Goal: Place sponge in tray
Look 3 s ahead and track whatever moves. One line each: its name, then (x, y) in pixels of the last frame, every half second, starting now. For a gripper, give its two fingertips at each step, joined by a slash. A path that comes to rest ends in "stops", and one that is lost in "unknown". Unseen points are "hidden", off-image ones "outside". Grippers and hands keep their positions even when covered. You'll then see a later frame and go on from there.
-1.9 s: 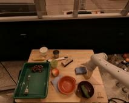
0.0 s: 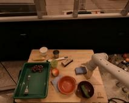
robot's right gripper: (88, 77)/(82, 66) (88, 77)/(82, 66) (88, 77)/(82, 67) (87, 77)/(81, 66) (86, 76)/(80, 66) (85, 76)/(79, 66) (82, 73)/(80, 70)

